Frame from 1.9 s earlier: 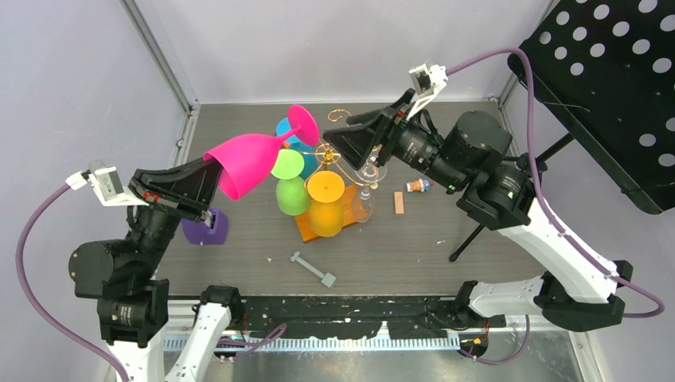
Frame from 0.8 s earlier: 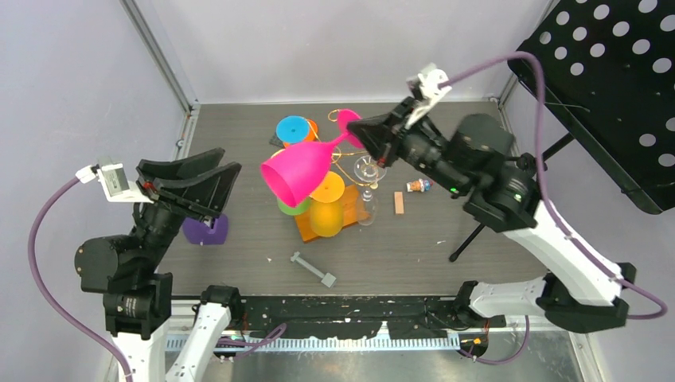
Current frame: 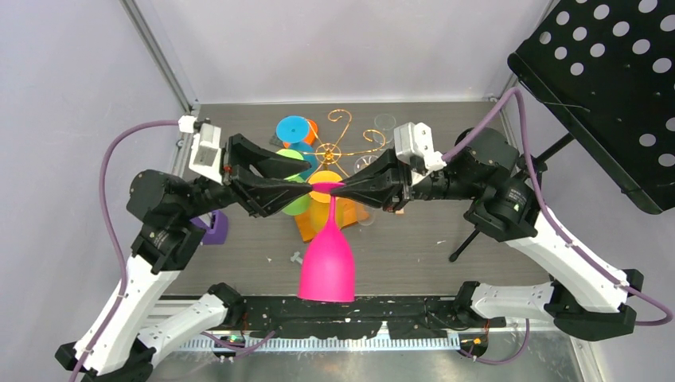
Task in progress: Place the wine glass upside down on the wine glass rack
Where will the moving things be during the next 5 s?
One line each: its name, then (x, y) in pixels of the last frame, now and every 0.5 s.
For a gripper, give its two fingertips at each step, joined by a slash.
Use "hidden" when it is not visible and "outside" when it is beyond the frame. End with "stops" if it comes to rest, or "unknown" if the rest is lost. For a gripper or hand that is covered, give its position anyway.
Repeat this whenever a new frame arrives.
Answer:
pink wine glass: (328, 253) (342, 260) (352, 253) (338, 242) (308, 251) (241, 279) (207, 281) (211, 270) (214, 260) (211, 259) (208, 257)
robot's left gripper: (309, 166)/(311, 183) (320, 181)/(321, 201) (328, 191)/(328, 193) (316, 185)/(316, 187) (324, 206)/(324, 209) (303, 222)/(303, 224) (245, 211)/(246, 213) (207, 215)/(210, 214) (196, 231)/(226, 222) (200, 256)/(228, 248) (226, 259)/(251, 252)
robot's right gripper: (330, 189)/(330, 188) (336, 195)/(336, 194) (341, 203)/(341, 182) (370, 209)/(375, 193) (359, 215)/(363, 201) (365, 220)/(372, 206) (382, 214)/(391, 198) (381, 215)/(393, 202) (378, 222)/(391, 210) (374, 226)/(388, 214) (378, 231)/(391, 219)

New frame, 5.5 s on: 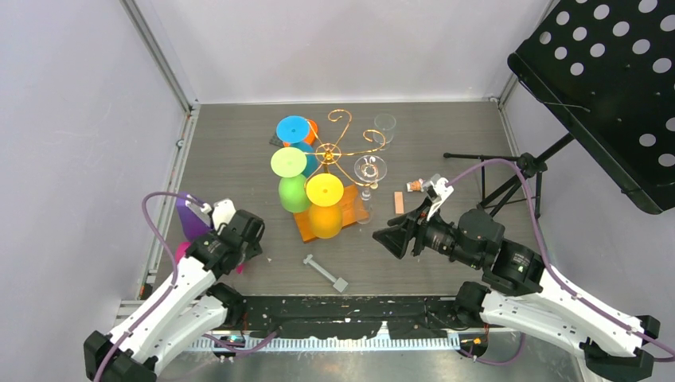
pink wine glass: (206, 256) (213, 266) (219, 273) (229, 261) (228, 234) (235, 198) (263, 166) (313, 138) (345, 135) (364, 140) (377, 143)
robot's left gripper: (230, 256)/(251, 247) (240, 254)/(246, 251) (244, 255)/(245, 255) (245, 247)/(246, 246) (234, 230)/(235, 230) (220, 204)/(220, 205) (259, 151)/(258, 151) (297, 121)/(297, 121) (348, 124)/(349, 124) (367, 133)/(368, 133) (377, 135)/(378, 135)
robot's right gripper: (373, 234)/(386, 222) (372, 234)/(385, 222) (372, 234)/(385, 222) (382, 227)/(397, 215) (394, 221)/(407, 208) (397, 218)/(403, 200) (393, 213)/(400, 167) (420, 156)/(416, 140) (408, 140)/(403, 139) (390, 140)/(390, 142) (383, 146)/(383, 146)

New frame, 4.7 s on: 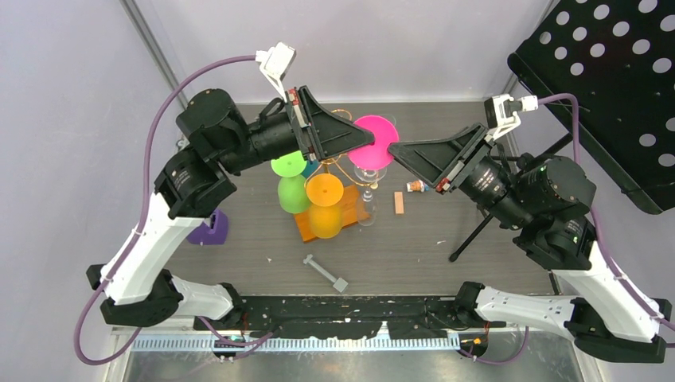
pink wine glass: (373, 142) (384, 142) (399, 140) (429, 106) (437, 88) (401, 110) (389, 117) (387, 118) (382, 122) (371, 132) (366, 137)
robot's left gripper: (374, 134)/(374, 134) (384, 136)/(384, 136) (384, 138)/(389, 140) (336, 115)/(346, 120) (322, 135)/(338, 140) (327, 137)/(337, 140) (315, 136)/(329, 140) (322, 142)/(334, 146) (324, 148)/(333, 151) stops
robot's right gripper: (384, 144)/(384, 145) (385, 146)/(385, 147) (399, 143)/(399, 143) (481, 107)/(481, 107) (407, 93)/(407, 93) (393, 103)/(393, 103) (388, 107)/(388, 107) (386, 110)/(387, 110) (380, 112)/(381, 113) (370, 122)/(370, 122) (365, 127)/(365, 127)

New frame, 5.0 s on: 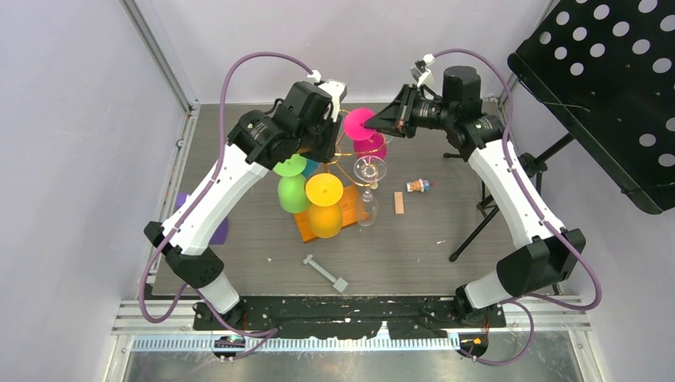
pink wine glass: (366, 136) (364, 148) (367, 151) (376, 148) (378, 144) (373, 145) (373, 145) (377, 150) (379, 155) (378, 154) (377, 148)
robot's right gripper: (365, 126)/(366, 127) (362, 135)/(363, 135) (369, 137)/(369, 137) (380, 134)/(381, 134) (378, 129)/(379, 130) (375, 128)/(375, 128) (372, 118)/(373, 120) (371, 117)/(372, 119) (372, 120)/(372, 121) (375, 114)/(375, 114) (377, 106)/(377, 106)

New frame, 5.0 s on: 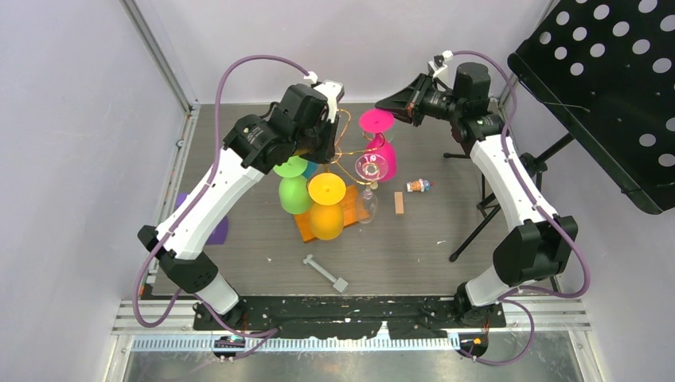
robot's left gripper: (329, 151)/(334, 153) (329, 151)/(334, 153) (329, 151)/(334, 153) (329, 151)/(334, 153) (329, 151)/(334, 153) (329, 151)/(335, 153) (324, 134)/(338, 139) (315, 128)/(333, 133) (276, 142)/(295, 149) (280, 159)/(297, 165) (287, 164)/(303, 170)
robot's right gripper: (378, 106)/(378, 106) (366, 113)/(366, 113) (364, 114)/(364, 114) (364, 115)/(364, 116) (363, 111)/(365, 117) (376, 96)/(380, 109) (382, 98)/(389, 111) (387, 105)/(397, 117) (398, 110)/(413, 119) (396, 113)/(410, 121) (391, 116)/(405, 124)

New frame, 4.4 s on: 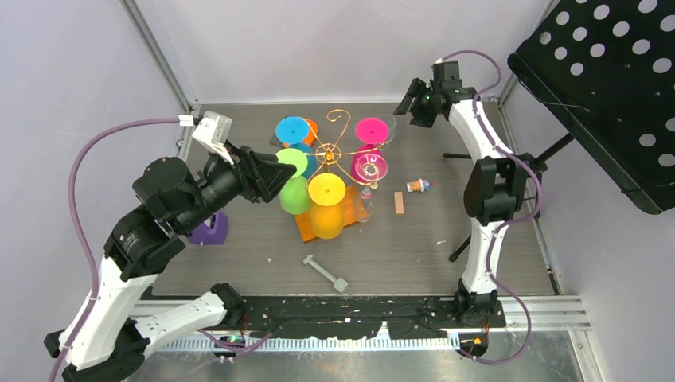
clear short-stemmed goblet: (384, 132) (384, 132) (384, 132) (385, 132) (392, 135) (401, 136) (416, 139) (430, 143) (397, 153) (347, 165) (337, 174)
robot's left gripper: (279, 158)/(296, 165) (286, 163)/(302, 170) (290, 165)/(305, 172) (291, 170)/(306, 177) (289, 171)/(304, 178) (286, 173)/(300, 180) (275, 171)/(288, 181) (281, 170)/(299, 190) (290, 174)/(308, 193) (294, 171)/(311, 186) (296, 173)/(308, 183)
robot's right gripper: (395, 114)/(410, 123) (392, 115)/(407, 123) (386, 120)/(399, 125) (393, 126)/(403, 128) (400, 129)/(402, 129) (414, 127)/(416, 127) (462, 118)/(464, 119) (469, 140)/(471, 140) (397, 145)/(399, 145) (367, 157)/(369, 156) (354, 165)/(356, 165)

